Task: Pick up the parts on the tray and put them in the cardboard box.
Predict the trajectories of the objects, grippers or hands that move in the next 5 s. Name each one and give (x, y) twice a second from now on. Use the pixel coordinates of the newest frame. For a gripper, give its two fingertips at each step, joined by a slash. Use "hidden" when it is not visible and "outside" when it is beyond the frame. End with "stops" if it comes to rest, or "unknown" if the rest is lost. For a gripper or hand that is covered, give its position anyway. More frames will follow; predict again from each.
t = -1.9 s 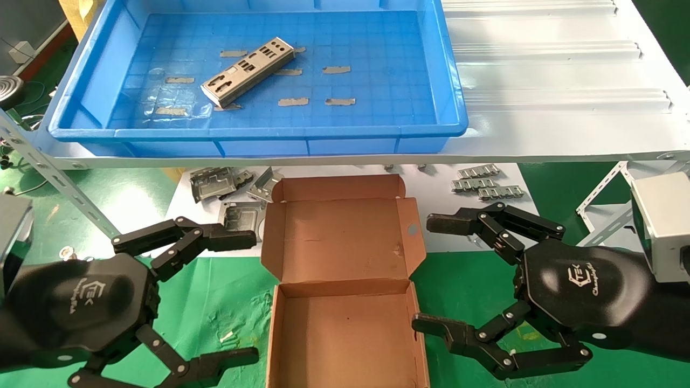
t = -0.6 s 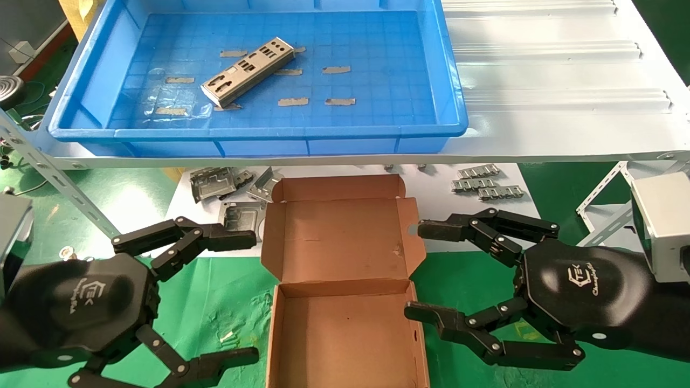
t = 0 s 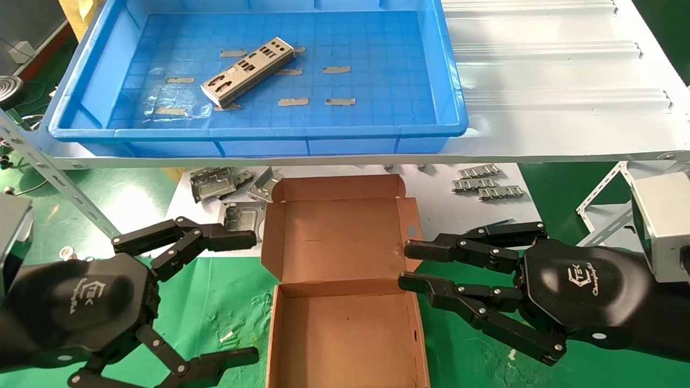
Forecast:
robot's left gripper: (242, 345)/(241, 252) (247, 278)/(239, 199) (268, 119)/(245, 67) (280, 76)/(253, 37) (275, 65)/(243, 32) (279, 67)/(247, 39) (278, 69)/(249, 44) (274, 65)/(255, 49) (267, 54)/(261, 49) (264, 52)/(262, 49) (272, 53)/(262, 44)
robot's right gripper: (441, 286)/(444, 254) (439, 273)/(440, 265) (439, 271)/(440, 267) (439, 271)/(440, 267) (439, 272)/(440, 266) (440, 284)/(443, 256) (447, 304)/(452, 242) (454, 314)/(459, 236) stops

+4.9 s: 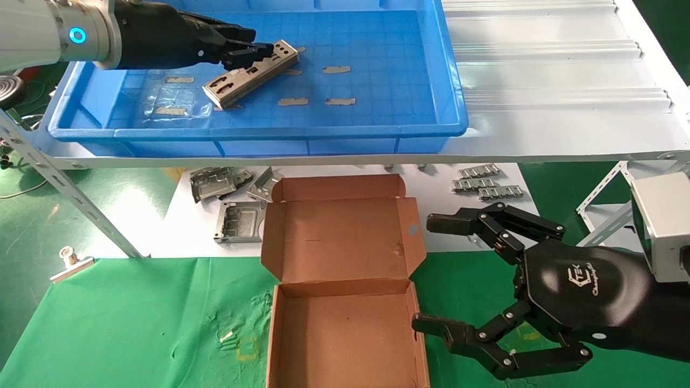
perforated metal plate: (250, 73) (250, 73) (249, 73) (248, 72) (248, 72) (249, 72) (249, 72) (250, 68) (252, 59) (253, 49) (268, 85)
robot's left gripper: (270, 52)/(262, 45) (279, 63)/(260, 45) (280, 69)/(263, 54) (275, 66)/(269, 59) (278, 64)/(276, 61) (280, 61)/(273, 54) (278, 63)/(258, 45) (279, 68)/(257, 49) (278, 65)/(264, 53) (278, 50)/(266, 39) (309, 64)/(300, 50)

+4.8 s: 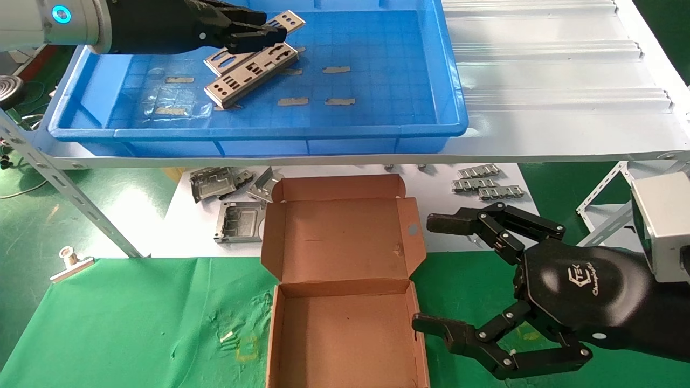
perforated metal plate: (254, 43) (289, 149) (324, 255) (346, 317) (348, 316) (348, 321) stops
robot's left gripper: (290, 45)/(279, 34) (330, 132)/(325, 115) (346, 289)/(345, 269) (359, 319)/(358, 302) (366, 325)/(363, 302) (373, 324)/(366, 283) (364, 323)/(356, 270) (339, 308)/(329, 251) (307, 302)/(298, 239) (271, 316)/(265, 239) (241, 349)/(241, 254)

